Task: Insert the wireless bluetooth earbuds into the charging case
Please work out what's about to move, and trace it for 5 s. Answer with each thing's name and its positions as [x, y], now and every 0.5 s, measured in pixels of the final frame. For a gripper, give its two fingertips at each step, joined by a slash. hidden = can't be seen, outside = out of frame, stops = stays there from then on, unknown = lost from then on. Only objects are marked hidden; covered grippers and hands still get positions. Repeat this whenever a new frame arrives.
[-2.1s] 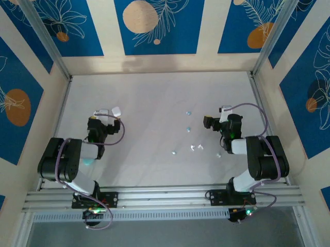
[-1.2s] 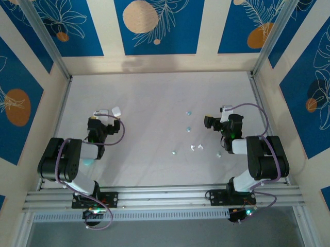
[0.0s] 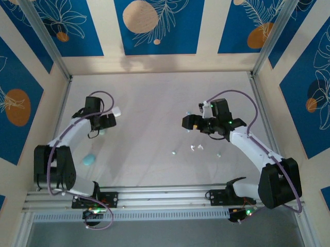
mint green charging case: [102, 130] [102, 130] [106, 130] [114, 133] [145, 149] hidden [151, 154] [151, 154] [151, 154] [151, 154] [152, 151]
robot's left gripper: [95, 126]/[111, 122] [95, 126]/[109, 124] [99, 128]/[108, 127] [112, 130]/[118, 130] [148, 147]/[152, 152] [151, 149]/[156, 158] [132, 136]/[146, 148] [105, 138]/[124, 137] [102, 139]/[121, 137] stops
robot's right gripper: [183, 123]/[194, 126] [182, 128]/[194, 130] [183, 127]/[196, 130] [186, 126]/[200, 129] [203, 127]/[216, 135] [205, 127]/[216, 136] [187, 131]/[198, 133] [165, 151]/[166, 138] [157, 157]/[153, 143] [155, 159]/[151, 148] [154, 159]/[152, 150]

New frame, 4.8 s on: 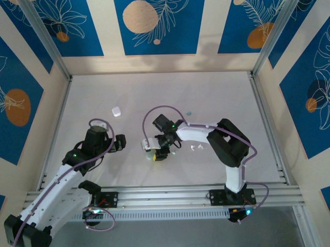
mint green charging case: [151, 154] [155, 144] [159, 134] [163, 126] [163, 123] [163, 118] [164, 116] [164, 117] [166, 118] [167, 120] [163, 123]
robot's left gripper: [103, 140]/[121, 137] [104, 140]/[123, 138] [130, 127]/[141, 123] [153, 123]/[161, 122] [159, 121]/[161, 120] [159, 116]/[161, 115] [161, 115]/[162, 114] [161, 116]/[162, 115] [158, 115]/[164, 112] [150, 117]/[156, 131] [159, 119]/[162, 131]
robot's right gripper: [154, 159]/[151, 149] [154, 157]/[153, 151] [162, 130]/[164, 123] [161, 131]/[164, 124] [160, 128]/[164, 119] [169, 130]/[174, 117] [164, 122]/[167, 111] [164, 123]/[168, 114] [167, 123]/[169, 116] [170, 125]/[169, 119] [167, 128]/[166, 122]

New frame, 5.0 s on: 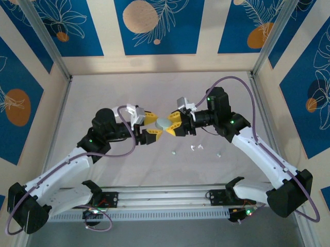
mint green charging case: [163, 123] [163, 123] [163, 122] [163, 121] [163, 122] [164, 122] [164, 121] [165, 120] [164, 119] [156, 116] [151, 116]
robot's left gripper: [159, 119]/[162, 131] [161, 121]/[163, 129] [162, 120]/[164, 130] [163, 120]/[164, 129] [162, 120]/[164, 129] [163, 120]/[164, 129] [164, 122]/[165, 129] [164, 122]/[165, 128] [164, 122]/[165, 127] [155, 120]/[158, 125] [151, 118]/[154, 123]
robot's right gripper: [167, 128]/[166, 122] [166, 127]/[166, 121] [166, 127]/[165, 120] [165, 126]/[165, 120] [166, 127]/[166, 120] [167, 127]/[167, 120] [167, 128]/[167, 121] [170, 124]/[170, 115] [169, 116]/[172, 108] [195, 108]/[201, 109] [180, 140]/[187, 141]

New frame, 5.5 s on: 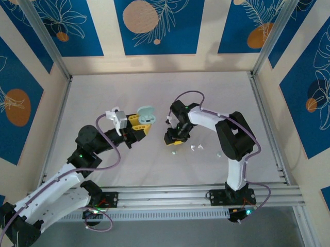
robot's right gripper: [168, 144]/[174, 144] [171, 151]/[178, 150] [170, 153]/[176, 152] [168, 148]/[175, 147] [169, 153]/[176, 152] [169, 154]/[176, 153] [168, 153]/[176, 151] [171, 153]/[176, 152] [171, 156]/[177, 154] [171, 155]/[178, 152] [170, 154]/[176, 152]

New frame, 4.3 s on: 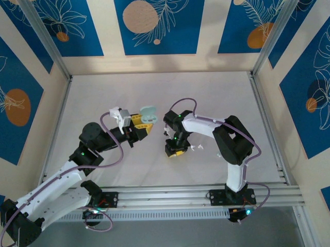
mint green earbud: [174, 155] [174, 155] [174, 155] [173, 153] [172, 148] [167, 152] [162, 163] [163, 165] [164, 165] [165, 165] [166, 159]
robot's right gripper: [170, 156]/[177, 154] [171, 154]/[176, 151] [171, 154]/[176, 152] [172, 155]/[176, 153] [171, 153]/[174, 152] [171, 137]/[173, 137] [165, 146]/[170, 145] [161, 160]/[169, 158] [161, 164]/[167, 162] [162, 163]/[166, 162] [163, 163]/[166, 162]

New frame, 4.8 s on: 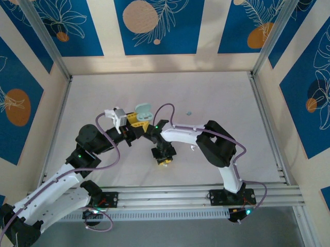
mint green charging case: [144, 113] [145, 114] [146, 116] [149, 117] [154, 119] [156, 119] [157, 119] [157, 118] [157, 118] [154, 117] [150, 117]
mint green earbud: [165, 165] [167, 150] [168, 136] [169, 127] [168, 124] [165, 122] [163, 122] [162, 122] [160, 121] [157, 120] [154, 120]
robot's left gripper: [144, 116]/[147, 121] [144, 116]/[147, 121] [144, 118]/[148, 123] [148, 121]/[152, 125] [153, 122]/[156, 127] [156, 122]/[158, 127] [156, 121]/[159, 127] [156, 121]/[159, 126] [157, 121]/[159, 126] [154, 119]/[157, 125] [150, 119]/[153, 125]
robot's right gripper: [163, 163]/[166, 162] [164, 157]/[166, 156] [165, 133]/[167, 133] [168, 122]/[169, 123] [168, 120]/[169, 121] [163, 119]/[164, 120] [161, 118]/[163, 118] [160, 118]/[162, 118] [160, 118]/[164, 118] [171, 113]/[176, 113] [216, 140]/[221, 144]

